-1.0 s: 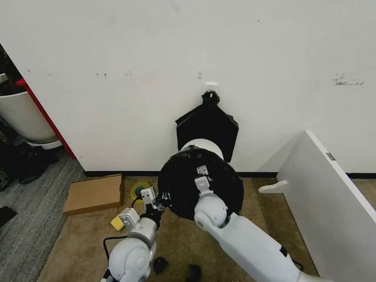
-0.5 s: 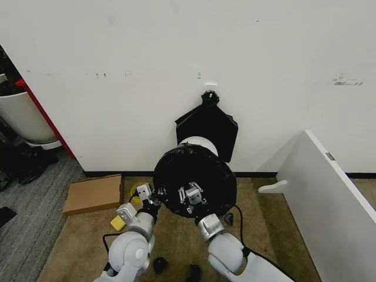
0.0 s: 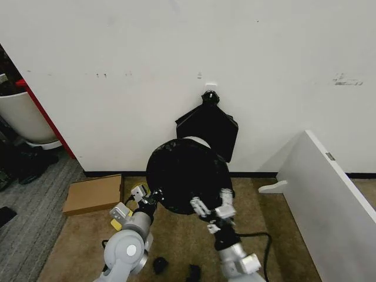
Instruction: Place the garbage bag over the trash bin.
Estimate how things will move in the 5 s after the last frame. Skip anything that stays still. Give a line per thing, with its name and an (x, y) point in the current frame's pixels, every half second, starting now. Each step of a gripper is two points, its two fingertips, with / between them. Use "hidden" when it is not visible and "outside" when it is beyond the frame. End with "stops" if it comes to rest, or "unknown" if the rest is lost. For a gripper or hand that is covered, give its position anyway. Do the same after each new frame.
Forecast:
trash bin lined with black garbage bag: (189, 176) (186, 173) (184, 171) (182, 170) (182, 172) (182, 175) (181, 179) (179, 182) (188, 191) (194, 198) (184, 221)
robot's left gripper: (163, 182)/(163, 182) (153, 179)/(153, 179) (155, 178)/(155, 178) (161, 179)/(161, 179) (163, 177)/(163, 177) (166, 182)/(166, 182) (153, 185)/(153, 185) (153, 183)/(153, 183) (170, 206)/(170, 206) (180, 214)/(180, 214) (157, 216)/(157, 216)
robot's right gripper: (208, 174)/(189, 180) (253, 202)/(224, 199) (234, 200)/(209, 199) (240, 196)/(218, 193) (244, 194)/(220, 195) (241, 192)/(218, 201) (255, 176)/(227, 187) (265, 166)/(237, 168) (288, 160)/(257, 158) (273, 167)/(243, 166) (271, 166)/(241, 166)

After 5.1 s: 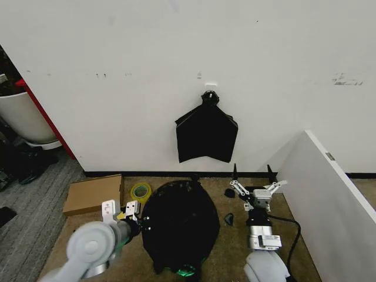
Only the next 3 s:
trash bin lined with black garbage bag: (181, 226) (184, 229) (186, 232) (189, 234) (190, 230) (191, 226) (192, 223)
robot's left gripper: (154, 217)/(154, 217) (166, 226)/(166, 226) (163, 236)/(163, 236) (165, 237)/(165, 237) (160, 235)/(169, 229) (138, 204)/(160, 197) (128, 172)/(154, 173)
robot's right gripper: (268, 166)/(239, 166) (266, 167)/(238, 167) (266, 169)/(237, 169) (266, 170)/(237, 170) (265, 170)/(236, 170) (267, 171)/(240, 169) (277, 177)/(247, 176)

